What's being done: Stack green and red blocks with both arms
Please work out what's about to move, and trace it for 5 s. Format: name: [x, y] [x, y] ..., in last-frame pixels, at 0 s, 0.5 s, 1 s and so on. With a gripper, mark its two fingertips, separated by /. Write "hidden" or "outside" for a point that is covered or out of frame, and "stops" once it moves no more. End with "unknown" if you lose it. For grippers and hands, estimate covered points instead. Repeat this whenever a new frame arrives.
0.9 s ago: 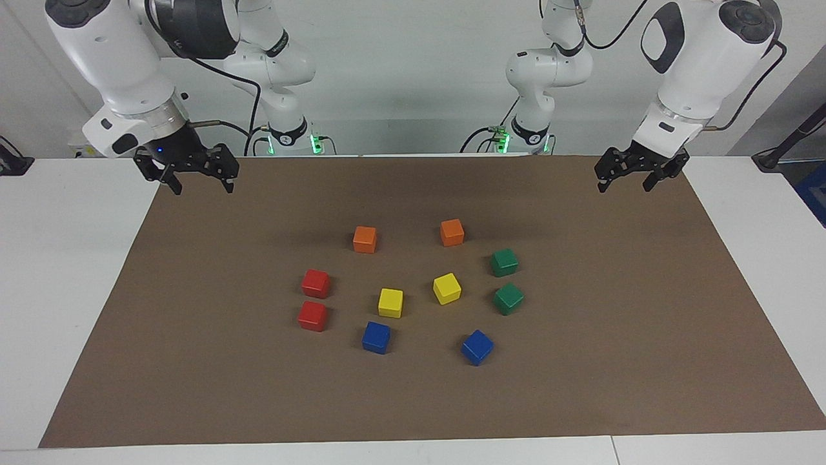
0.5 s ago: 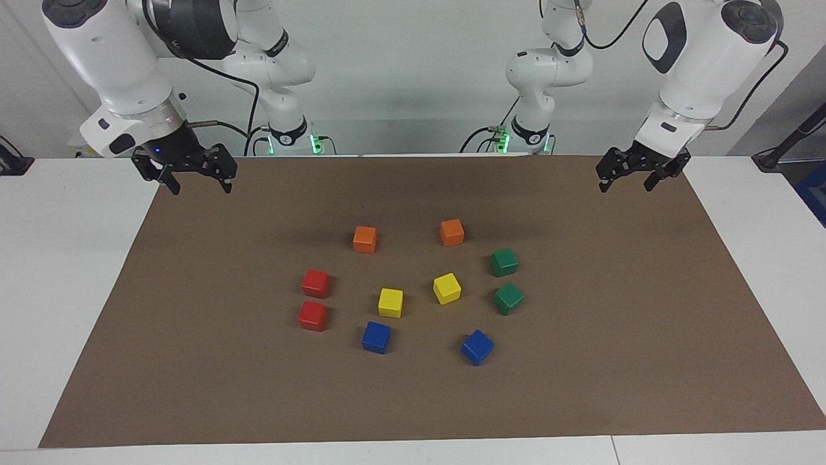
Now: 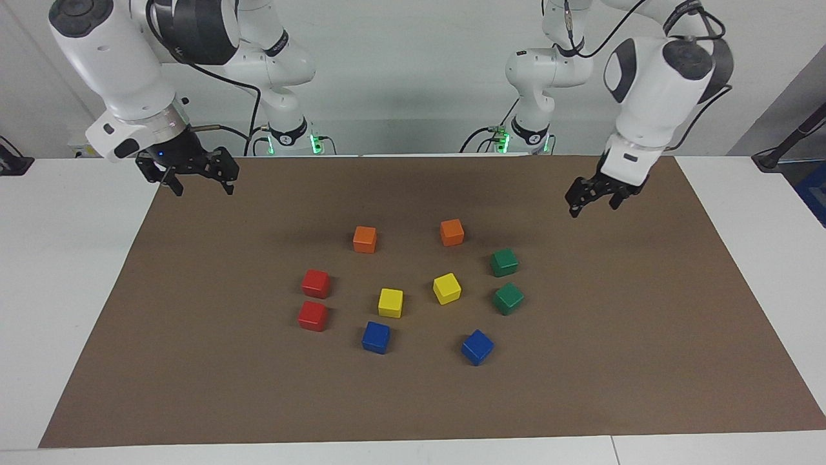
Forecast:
red block: [316, 283] [316, 283] [316, 283] [316, 283] [313, 284] [300, 282] [223, 276] [212, 283] stops
green block: [503, 262] [503, 262] [503, 262] [512, 262] [558, 263] [608, 265] [602, 269] stops
robot's left gripper: [574, 215]/[610, 207] [516, 245]/[548, 238] [498, 258]/[528, 249] [485, 269]/[508, 261] [554, 264]/[574, 260] [594, 265]/[614, 265] [590, 268]/[609, 268] [592, 270]/[624, 268] [540, 291]/[568, 275] [512, 309]/[537, 289] [505, 311]/[528, 291]
robot's right gripper: [182, 192]/[229, 192] [259, 229]/[296, 239] [284, 259]/[319, 269] [291, 273]/[324, 283] [299, 280]/[329, 289] [300, 281]/[320, 286] [210, 276]/[231, 277] [204, 285]/[224, 285] [198, 283]/[235, 282] [254, 284]/[292, 289] [283, 305]/[318, 315]

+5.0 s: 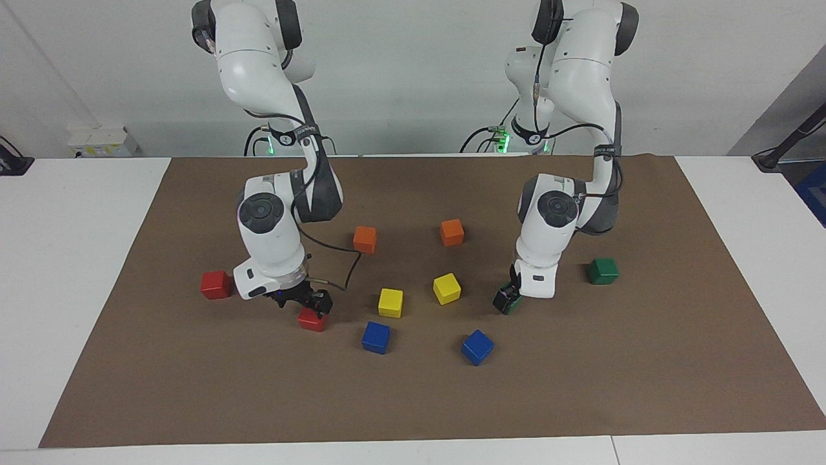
red block: [312, 315] [312, 315] [308, 315] [256, 288] [200, 274] [206, 275] stops
green block: [508, 298] [517, 293] [623, 257] [622, 262] [618, 262] stops
robot's left gripper: [504, 310]/[528, 291] [509, 300]/[523, 289] [609, 261]/[630, 258] [606, 267]/[626, 267] [601, 266]/[621, 267] [600, 265]/[620, 267] [610, 254]/[647, 256] [621, 193]/[663, 194] [611, 194]/[652, 193] stops
robot's right gripper: [284, 306]/[319, 316] [295, 312]/[328, 323] [304, 315]/[323, 321] [240, 284]/[263, 285] [197, 278]/[220, 276] [201, 280]/[223, 278] [203, 281]/[225, 278] [197, 280]/[233, 276] [184, 250]/[227, 242] [173, 188]/[221, 181] [173, 185]/[221, 179]

